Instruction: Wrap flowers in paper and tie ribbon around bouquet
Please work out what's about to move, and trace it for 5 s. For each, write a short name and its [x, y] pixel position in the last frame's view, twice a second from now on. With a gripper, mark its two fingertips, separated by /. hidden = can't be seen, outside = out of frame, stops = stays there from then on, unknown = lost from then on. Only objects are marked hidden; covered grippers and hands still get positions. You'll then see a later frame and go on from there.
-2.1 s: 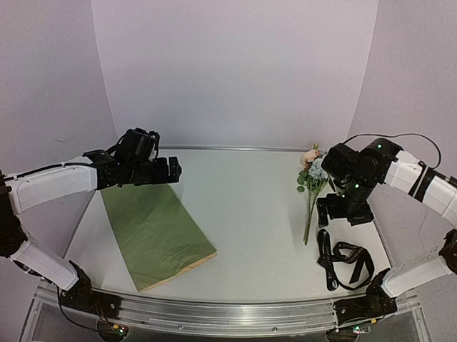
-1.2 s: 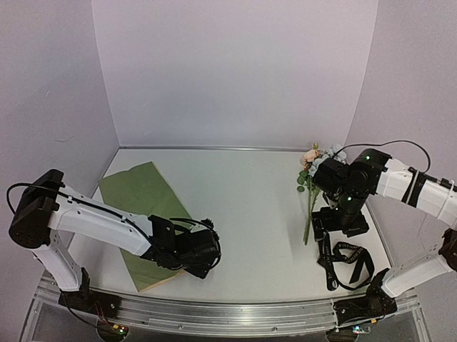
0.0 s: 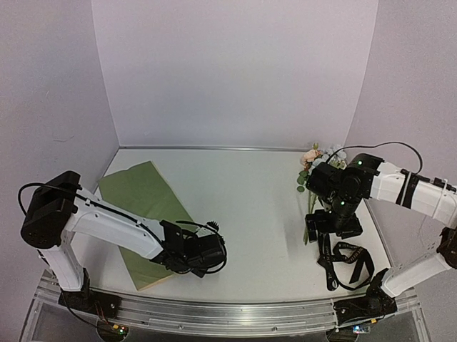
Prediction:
green and tan wrapping paper: [153, 224] [152, 223] [152, 223] [152, 222] [160, 219] [182, 223] [205, 230] [207, 231] [209, 231] [210, 232] [213, 235]
left gripper: [201, 275]/[215, 251] [163, 261]/[181, 235] [121, 245]/[144, 219] [90, 228]/[115, 203] [118, 204]/[130, 192] [151, 195]/[156, 191] [175, 214]/[179, 211] [175, 237]/[179, 233] [176, 244]/[179, 241] [178, 241]/[181, 238] [187, 240]/[190, 234]
right gripper: [312, 242]/[342, 238] [292, 240]/[322, 238] [270, 238]/[300, 238] [250, 237]/[279, 239] [237, 237]/[266, 241] [237, 244]/[264, 250] [247, 260]/[272, 267] [247, 271]/[267, 277] [247, 272]/[259, 276] [250, 269]/[254, 270] [243, 253]/[247, 254]

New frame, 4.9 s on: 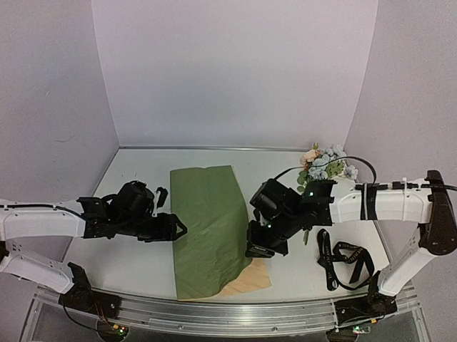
green and tan wrapping paper: [213, 235] [216, 236] [216, 236] [217, 231] [216, 229] [216, 228] [215, 223] [209, 195] [210, 206] [207, 209] [203, 211]
left gripper: [185, 234]/[187, 229] [199, 281]/[211, 262] [209, 259]/[216, 251] [198, 236]/[202, 229] [198, 228]/[200, 222] [199, 227]/[201, 222] [187, 224]/[189, 218] [138, 214]/[139, 209] [132, 215]/[137, 210] [146, 206]/[150, 201] [160, 197]/[163, 192]
right gripper: [246, 255]/[251, 256] [218, 236]/[222, 238] [212, 234]/[216, 236] [237, 239]/[260, 245] [256, 257]/[281, 262] [253, 262]/[274, 271] [255, 264]/[269, 272] [271, 261]/[274, 264] [262, 267]/[266, 270] [264, 251]/[276, 257] [266, 234]/[285, 243]

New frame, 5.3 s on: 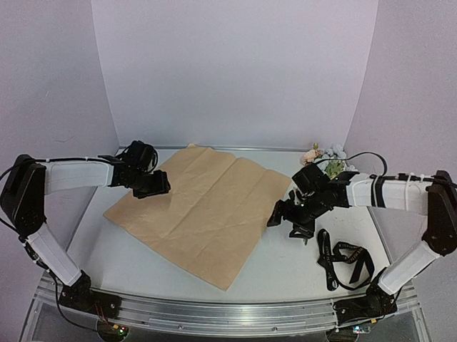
green and tan wrapping paper: [201, 213] [201, 213] [201, 213] [202, 212] [203, 217] [205, 223] stops
left gripper: [167, 192]/[170, 187] [184, 208]/[187, 204] [185, 210]/[189, 206] [187, 210]/[190, 207] [188, 216]/[191, 213] [191, 216]/[194, 213] [193, 208]/[197, 204] [195, 206]/[198, 202] [196, 211]/[200, 208] [198, 212]/[202, 209] [189, 206]/[193, 202]
right gripper: [268, 225]/[290, 236] [263, 219]/[280, 232] [263, 209]/[275, 221] [267, 210]/[273, 217] [270, 225]/[272, 228] [279, 235]/[294, 241] [295, 222]/[318, 230] [304, 211]/[320, 215] [304, 218]/[312, 220] [305, 221]/[309, 221] [309, 217]/[312, 217]

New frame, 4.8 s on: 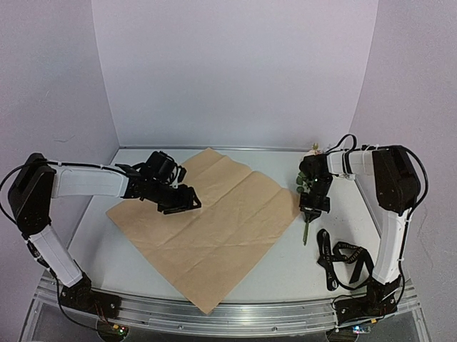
green and tan wrapping paper: [205, 224] [205, 224] [205, 224] [211, 225] [222, 229] stops
blue and peach flower bouquet: [321, 178] [310, 167] [293, 155] [278, 150] [262, 151] [249, 156] [235, 162] [229, 167] [230, 171] stops
left gripper: [198, 208]/[201, 204] [181, 197]/[185, 194] [175, 187]/[178, 184] [196, 196]/[199, 193] [202, 199]/[205, 196] [188, 205]/[192, 202] [175, 211]/[178, 208] [167, 214]/[171, 211] [168, 214]/[171, 211] [168, 211]/[172, 208] [168, 208]/[172, 205]
right gripper: [306, 222]/[309, 222] [305, 212]/[308, 212] [296, 206]/[300, 205] [279, 202]/[283, 202] [261, 200]/[266, 199] [246, 205]/[250, 205] [230, 210]/[235, 210] [221, 215]/[229, 215] [218, 219]/[233, 219] [236, 251]/[255, 253] [253, 285]/[273, 289]

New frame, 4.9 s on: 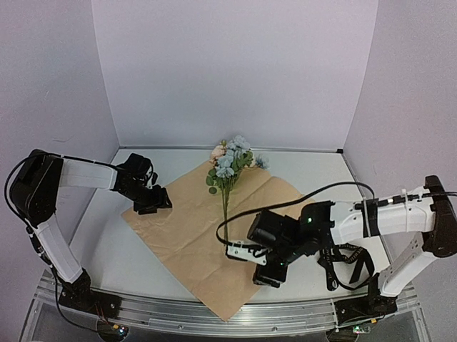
green and tan wrapping paper: [224, 230] [224, 230] [224, 230] [224, 230] [224, 222] [223, 214] [223, 211] stops
left gripper: [169, 208]/[172, 205] [166, 206]/[169, 203] [163, 203]/[166, 200] [161, 201]/[164, 197] [159, 198]/[162, 195] [157, 195]/[160, 192] [163, 203]/[166, 199] [172, 215]/[175, 212] [182, 231]/[186, 228] [184, 239]/[188, 236] [187, 237]/[191, 234]
right gripper: [255, 283]/[276, 286] [244, 294]/[261, 298] [233, 305]/[247, 309] [221, 316]/[233, 321] [220, 281]/[229, 284] [219, 245]/[226, 246] [216, 221]/[221, 222] [215, 207]/[220, 208] [218, 205]/[223, 207] [221, 214]/[227, 217] [239, 192]/[250, 202]

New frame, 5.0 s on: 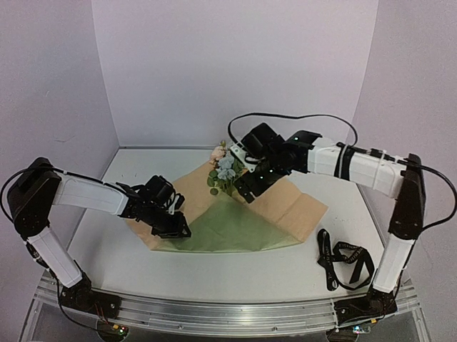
left gripper: [187, 237]/[191, 234] [214, 234]/[218, 232] [227, 237]/[232, 234] [230, 238]/[235, 235] [237, 240]/[242, 236] [244, 241]/[248, 238] [248, 240]/[252, 237] [251, 239]/[256, 236] [258, 237]/[263, 233] stops
right gripper: [239, 192]/[250, 202] [282, 239]/[309, 234] [286, 248]/[308, 251] [284, 244]/[297, 250] [288, 242]/[296, 248] [291, 241]/[296, 246] [291, 239]/[295, 246] [290, 238]/[294, 245] [291, 239]/[295, 248] stops

